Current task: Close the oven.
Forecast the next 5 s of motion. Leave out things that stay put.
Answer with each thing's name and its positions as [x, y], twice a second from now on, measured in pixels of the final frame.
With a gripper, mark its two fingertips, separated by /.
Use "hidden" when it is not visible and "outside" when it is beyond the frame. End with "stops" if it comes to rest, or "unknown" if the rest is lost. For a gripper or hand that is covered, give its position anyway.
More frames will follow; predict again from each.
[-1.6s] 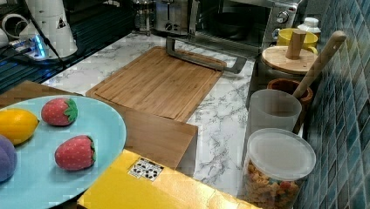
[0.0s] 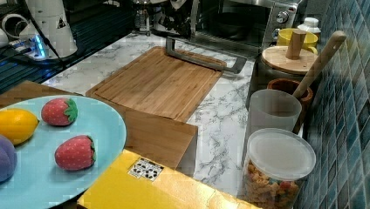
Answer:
toaster oven glass door: [213, 49] [213, 49] [213, 49] [213, 49] [213, 49] [213, 47] [215, 43] [219, 35] [223, 28] [227, 24] [230, 22]
robot gripper: [172, 33]/[188, 36] [172, 44]/[192, 48] [176, 52]/[195, 55] [184, 55]/[197, 57] [192, 58]/[198, 58] [194, 54]/[200, 54] [198, 45]/[203, 45] [201, 30]/[207, 30] [205, 15]/[210, 16] outside outside

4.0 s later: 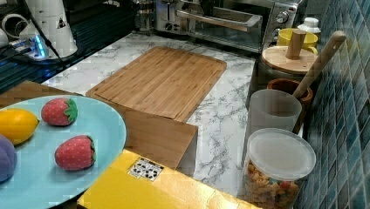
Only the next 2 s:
toaster oven glass door: [223, 28] [227, 24] [230, 22] stops

